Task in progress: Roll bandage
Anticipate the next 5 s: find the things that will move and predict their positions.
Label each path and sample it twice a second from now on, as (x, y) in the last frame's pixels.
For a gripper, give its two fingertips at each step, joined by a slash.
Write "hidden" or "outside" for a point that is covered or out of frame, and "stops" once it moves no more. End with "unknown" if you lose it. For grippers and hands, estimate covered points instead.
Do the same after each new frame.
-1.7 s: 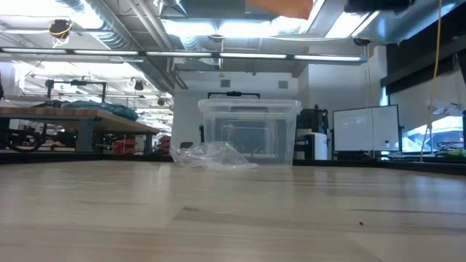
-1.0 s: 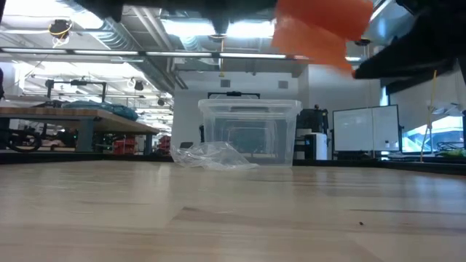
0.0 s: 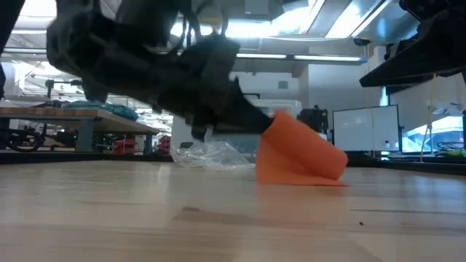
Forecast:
orange bandage roll: (299, 150) (289, 155) (279, 160) (275, 162) (277, 162) (300, 163) (305, 162) (311, 162) (321, 163) stops
robot's left gripper: (273, 128)/(273, 128) (255, 167)/(255, 167) (244, 173)/(247, 173) (232, 123)/(235, 118) (259, 149)/(268, 145) (296, 155)/(306, 151) (306, 100)/(316, 95) (273, 153)/(282, 154) (257, 80)/(263, 77) (215, 113)/(221, 113) (218, 176)/(225, 179)
robot's right gripper: (373, 76)/(362, 83) (370, 74)/(360, 82) (334, 107)/(328, 110) (321, 107)/(315, 107) (305, 116)/(303, 114) (311, 117)/(305, 118) (315, 162)/(308, 157) (329, 155)/(317, 153) (338, 130)/(326, 132) (333, 130)/(322, 132) (334, 133)/(324, 134)

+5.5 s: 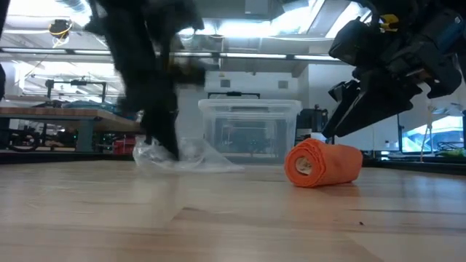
clear plastic zip bag: (184, 156) (193, 156) (202, 156) (202, 122) (197, 159) (198, 159) (200, 158) (200, 145) (192, 121) (193, 113) (195, 105)
robot's left gripper: (181, 154)/(180, 156) (193, 169)/(196, 174) (189, 190)/(189, 191) (208, 74)/(208, 74) (196, 31)/(196, 31) (181, 153)/(176, 158) (170, 194)/(164, 202) (169, 172)/(169, 173) (178, 74)/(178, 74) (179, 52)/(179, 52) (185, 45)/(185, 45)
robot's right gripper: (335, 134)/(324, 135) (334, 134)/(324, 135) (334, 134)/(324, 135) (310, 59)/(301, 66) (296, 44)/(291, 49) (313, 115)/(305, 113) (309, 113)/(303, 111) (306, 109)/(299, 107) (299, 71)/(290, 72) (268, 61)/(263, 64) (261, 77)/(257, 78)

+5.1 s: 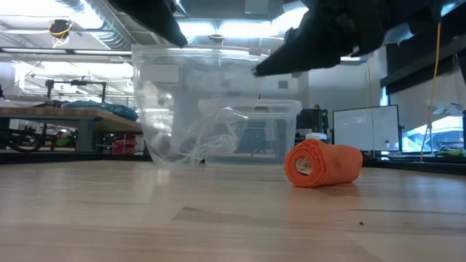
clear plastic zip bag: (195, 103) (195, 102) (196, 106) (199, 108) (201, 108) (200, 108) (206, 113) (210, 110) (208, 92) (204, 116) (198, 106)
robot's left gripper: (185, 45)/(185, 45) (197, 33)/(197, 32) (260, 36)/(263, 27) (264, 51)/(267, 47) (260, 72)/(262, 70) (262, 68)/(265, 66) (258, 71)/(258, 70) (230, 95)/(230, 95) (252, 64)/(254, 61) (232, 85)/(234, 84) (255, 66)/(258, 61)
robot's right gripper: (258, 72)/(255, 74) (256, 74)/(256, 74) (258, 78)/(258, 78) (260, 81)/(260, 81) stops

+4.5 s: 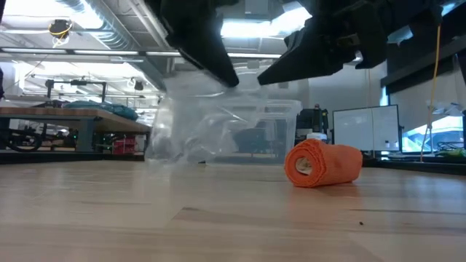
clear plastic zip bag: (205, 116) (198, 106) (199, 107) (199, 108) (199, 111) (201, 114) (205, 119) (209, 123) (209, 124) (205, 109) (202, 78)
robot's left gripper: (232, 84)/(234, 83) (255, 67)/(257, 61) (258, 65)/(261, 61) (257, 70)/(258, 69) (258, 70)/(260, 66) (258, 69)/(258, 68) (241, 78)/(241, 78) (214, 94)/(214, 94) (177, 112)/(176, 112) (152, 118)/(150, 120) (204, 52)/(201, 47)

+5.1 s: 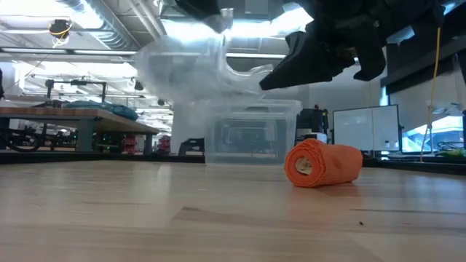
clear plastic zip bag: (202, 71) (220, 127) (209, 114) (207, 107) (206, 102) (210, 111) (205, 57) (202, 66) (201, 77) (198, 80) (197, 83)
robot's left gripper: (222, 34)/(220, 28) (206, 41)/(207, 37) (219, 63)/(218, 58) (222, 80)/(219, 77) (216, 85)/(216, 84) (209, 93)/(209, 93) (199, 48)/(199, 48) (198, 59)/(198, 59) (198, 64)/(198, 63) (195, 67)/(195, 67) (195, 68)/(195, 68)
robot's right gripper: (262, 86)/(262, 86) (274, 105)/(274, 105) (260, 80)/(260, 80) (255, 70)/(255, 70) (255, 67)/(255, 67) (264, 83)/(266, 74) (271, 91)/(273, 79) (267, 87)/(269, 75) (253, 65)/(258, 58) (235, 31)/(240, 26) (214, 39)/(219, 36)

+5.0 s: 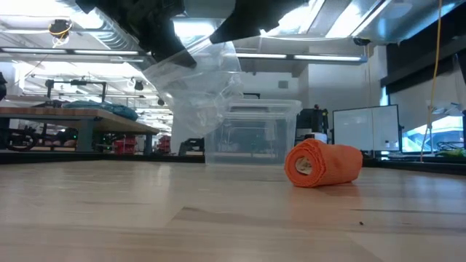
clear plastic zip bag: (197, 83) (197, 84) (195, 91) (194, 98) (194, 106) (194, 115) (191, 122) (193, 127) (201, 134) (205, 131) (213, 130)
robot's left gripper: (195, 68)/(195, 68) (195, 69)/(195, 69) (205, 77)/(205, 77) (205, 75)/(205, 75) (202, 79)/(202, 79) (199, 84)/(199, 84) (188, 93)/(188, 93) (187, 93)/(187, 93) (197, 113)/(197, 113) (209, 106)/(209, 106) (208, 107)/(208, 107)
robot's right gripper: (214, 39)/(219, 36) (210, 45)/(213, 40) (205, 61)/(208, 49) (213, 82)/(213, 73) (212, 79)/(212, 78) (211, 91)/(211, 91) (211, 111)/(211, 110) (216, 125)/(216, 124) (218, 127)/(218, 127) (205, 123)/(208, 121) (260, 67)/(249, 69)

